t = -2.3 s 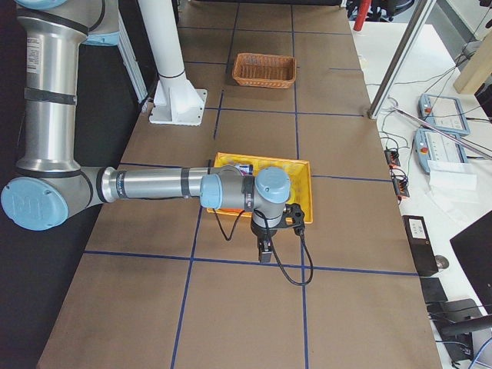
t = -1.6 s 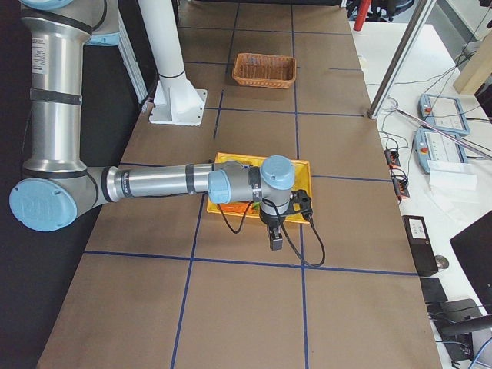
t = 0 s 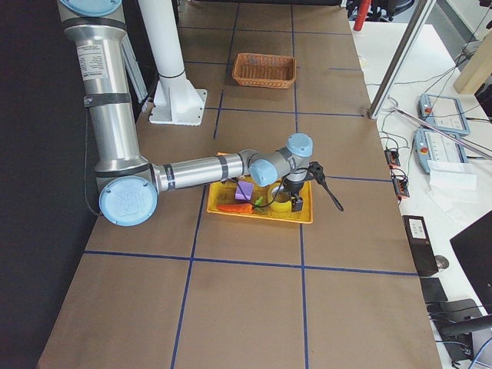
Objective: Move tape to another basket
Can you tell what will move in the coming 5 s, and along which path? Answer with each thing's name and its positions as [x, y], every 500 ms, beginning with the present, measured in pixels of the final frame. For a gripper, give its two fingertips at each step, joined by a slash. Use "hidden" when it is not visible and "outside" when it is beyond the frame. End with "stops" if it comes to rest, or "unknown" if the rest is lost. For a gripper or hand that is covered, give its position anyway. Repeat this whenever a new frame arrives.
yellow tape roll: [281, 199] [281, 199] [286, 195] [293, 189] [300, 182] [298, 150] [297, 119] [287, 91] [267, 68] [251, 50] [240, 39]
robot's left gripper: outside/[267, 1] outside/[267, 1] outside/[267, 1] outside/[267, 1] outside outside [288, 10]/[284, 14] [284, 26]/[280, 26] [278, 34]/[276, 27] [266, 27]/[269, 10] [251, 22]/[254, 1]
robot's right gripper: [286, 192]/[294, 211] [282, 197]/[290, 214] [283, 203]/[287, 210] [290, 203]/[292, 207] [302, 187]/[303, 191] [306, 160]/[306, 164] [301, 131]/[301, 135] [289, 103]/[289, 107] [269, 77]/[269, 81] [252, 61]/[253, 65] [243, 48]/[244, 52]

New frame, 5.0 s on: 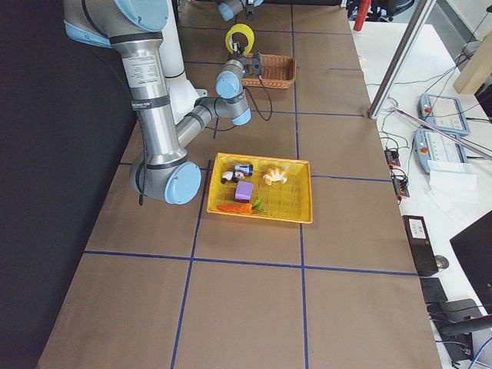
yellow tape roll: [240, 39] [238, 34] [237, 29] [237, 27] [236, 25] [235, 24] [235, 23] [236, 21] [239, 19] [245, 22] [256, 30]
robot's left gripper: [252, 21]/[255, 1] [243, 23]/[248, 3] [240, 25]/[246, 4] [237, 26]/[243, 4] [235, 27]/[241, 5] [236, 24]/[239, 12] [237, 21]/[238, 17] [237, 18]/[239, 13] [240, 15]/[241, 10] [248, 18]/[249, 13] [262, 30]/[263, 26]
robot's right gripper: [243, 49]/[244, 53] [242, 42]/[243, 46] [241, 38]/[242, 42] [240, 37]/[240, 41] [239, 35]/[240, 39] [239, 32]/[240, 36] [238, 26]/[240, 38] [238, 23]/[242, 44] [244, 29]/[248, 51] [260, 43]/[261, 66] [282, 61]/[280, 84]

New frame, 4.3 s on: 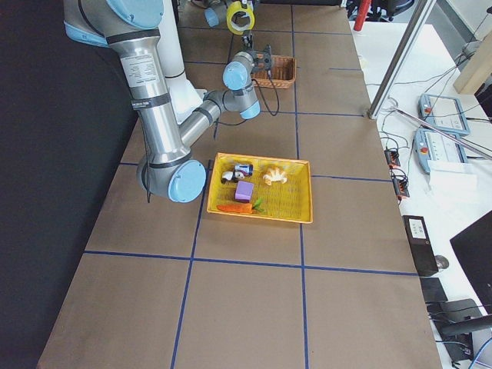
yellow tape roll: [240, 18] [251, 26] [262, 34] [271, 41] [275, 42] [272, 51] [267, 62] [263, 72] stops
robot's left gripper: [243, 15]/[245, 10] [255, 23]/[256, 19] [266, 39]/[267, 36] [274, 50]/[275, 50] [277, 54]/[277, 55] [273, 57]/[273, 59] [265, 68]/[265, 70] [263, 73]/[262, 77] [269, 62]/[267, 71] [288, 34]/[283, 43] [293, 2]/[288, 9]
robot's right gripper: [252, 35]/[254, 57] [272, 52]/[271, 76] [290, 73]/[287, 96] [295, 106]/[294, 126] [289, 132]/[292, 150] [278, 149]/[285, 166] [276, 151]/[284, 169] [276, 151]/[284, 168] [276, 152]/[284, 169] [277, 165]/[286, 185] [265, 197]/[272, 221]

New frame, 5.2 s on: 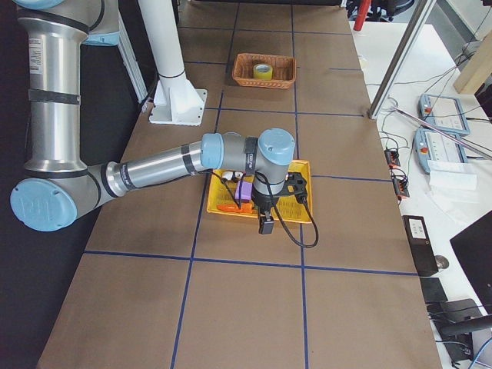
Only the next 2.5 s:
robot's left gripper: outside/[286, 1] outside stops
robot's right gripper: [258, 207]/[263, 232] [258, 223]/[260, 249] stops

